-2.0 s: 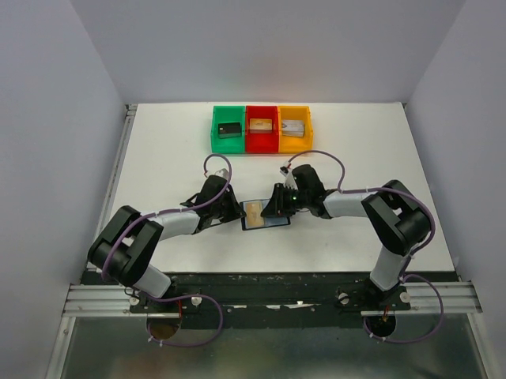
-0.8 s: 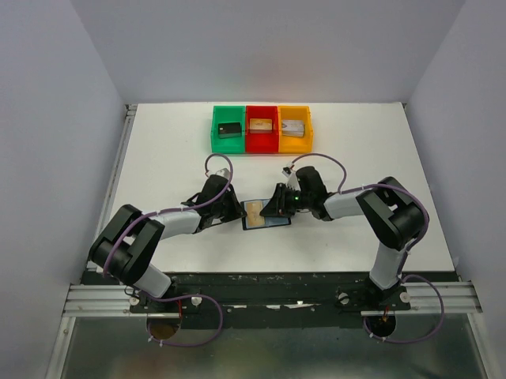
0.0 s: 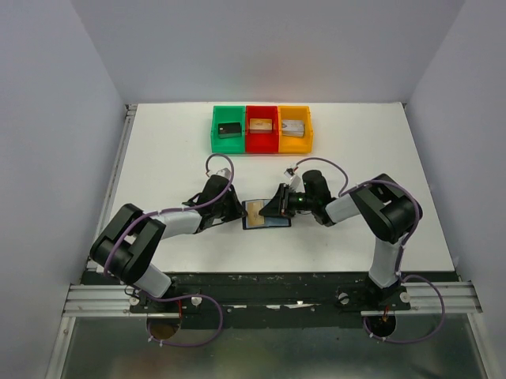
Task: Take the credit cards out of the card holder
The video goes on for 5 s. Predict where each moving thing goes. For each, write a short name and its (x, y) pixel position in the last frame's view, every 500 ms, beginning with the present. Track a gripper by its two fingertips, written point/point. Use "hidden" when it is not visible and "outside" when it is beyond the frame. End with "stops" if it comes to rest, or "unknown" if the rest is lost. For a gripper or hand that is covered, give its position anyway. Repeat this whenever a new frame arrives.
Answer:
gold credit card: (255, 214) (259, 212) (260, 213) (262, 215) (264, 215) (267, 214) (269, 214) (271, 213) (273, 213) (275, 213) (280, 213)
robot's right gripper: (259, 213)/(261, 215) (258, 213)/(260, 214) (257, 212)/(260, 214) (260, 215)/(262, 216) (262, 215)/(265, 216) (265, 214)/(268, 216) (267, 213)/(270, 215) (270, 212)/(272, 214) (272, 213)/(273, 213) (276, 215)/(276, 215) (283, 214)/(283, 214)

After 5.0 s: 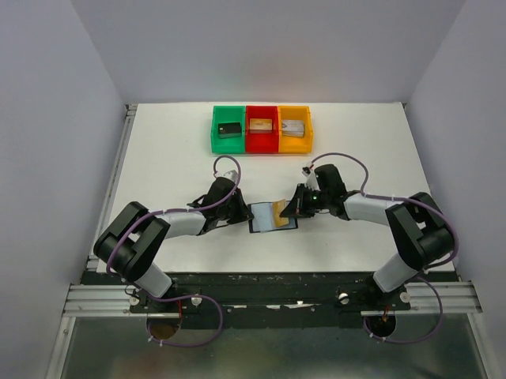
gold credit card: (281, 213) (278, 209) (275, 209) (272, 230) (271, 231) (269, 232) (268, 231) (253, 210) (214, 177) (195, 168) (191, 167)
robot's left gripper: (253, 215)/(253, 215) (247, 212)/(257, 210) (245, 187)/(255, 190) (254, 201)/(257, 214) (259, 215)/(260, 224) (261, 221)/(261, 221) (262, 223)/(262, 223) (251, 209)/(251, 209) (201, 171)/(201, 171) (188, 157)/(188, 157) (184, 162)/(184, 162)
robot's right gripper: (282, 214)/(282, 214) (290, 211)/(290, 211) (273, 213)/(273, 213) (274, 232)/(274, 232) (273, 234)/(273, 234) (271, 234)/(271, 234) (271, 235)/(271, 233) (277, 217)/(284, 207) (308, 193)/(326, 191) (294, 209)/(310, 208) (290, 212)/(305, 210)

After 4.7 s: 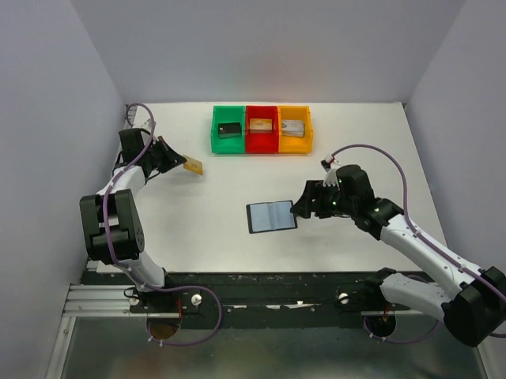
gold credit card: (192, 164) (191, 169) (195, 172) (199, 174) hidden hidden hidden hidden (199, 174) stops
robot's left gripper: (185, 158)/(185, 158) (184, 162)/(184, 162) (184, 164)/(184, 164) (181, 166)/(184, 164) (192, 158)/(197, 156) (233, 193)/(238, 192) (233, 200)/(238, 199) (234, 201)/(240, 200) (249, 202)/(265, 197) (267, 210)/(283, 208) (272, 210)/(283, 210)
robot's right gripper: (291, 209)/(307, 208) (290, 212)/(305, 210) (289, 213)/(305, 211) (289, 213)/(305, 211) (293, 210)/(310, 209) (291, 209)/(308, 207) (295, 211)/(308, 209) (302, 210)/(302, 210) (298, 213)/(298, 213) (296, 212)/(296, 212) (293, 211)/(293, 211)

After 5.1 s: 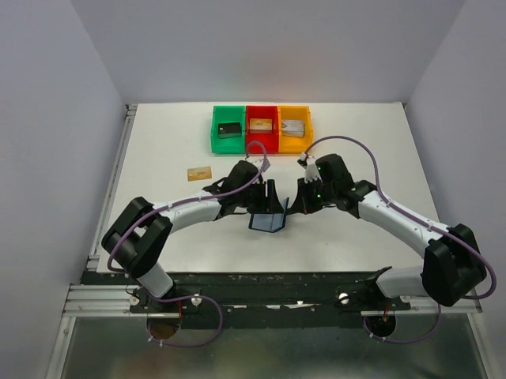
robot's left gripper: (272, 210)/(283, 211) (270, 212)/(281, 213) (268, 211)/(276, 212) (265, 217)/(267, 217) (258, 218)/(261, 218) (255, 214)/(268, 214) (256, 215)/(268, 215) (256, 217)/(269, 217) (269, 215)/(280, 215) (282, 213)/(293, 216) (260, 204)/(270, 204)
robot's right gripper: (293, 208)/(293, 208) (292, 205)/(292, 205) (294, 207)/(294, 207) (283, 201)/(283, 201) (285, 210)/(285, 210) (295, 210)/(295, 210) (304, 213)/(304, 213) (306, 218)/(306, 218) (305, 218)/(305, 218) (305, 219)/(305, 219) (305, 218)/(316, 217)

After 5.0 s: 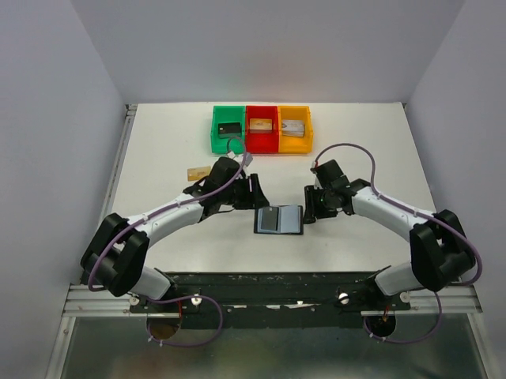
robot's left gripper: (259, 204)/(270, 204) (262, 198)/(263, 198) (263, 207)/(263, 207) (262, 210)/(262, 210) (267, 212)/(267, 212) (266, 214)/(266, 214) (264, 214)/(264, 214) stops
robot's right gripper: (306, 217)/(317, 217) (289, 203)/(291, 203) (277, 216)/(279, 216) (279, 223)/(282, 224) (279, 219)/(283, 220) (276, 217)/(280, 219) (275, 218)/(279, 220) (275, 218)/(278, 220) (273, 217)/(277, 219) stops

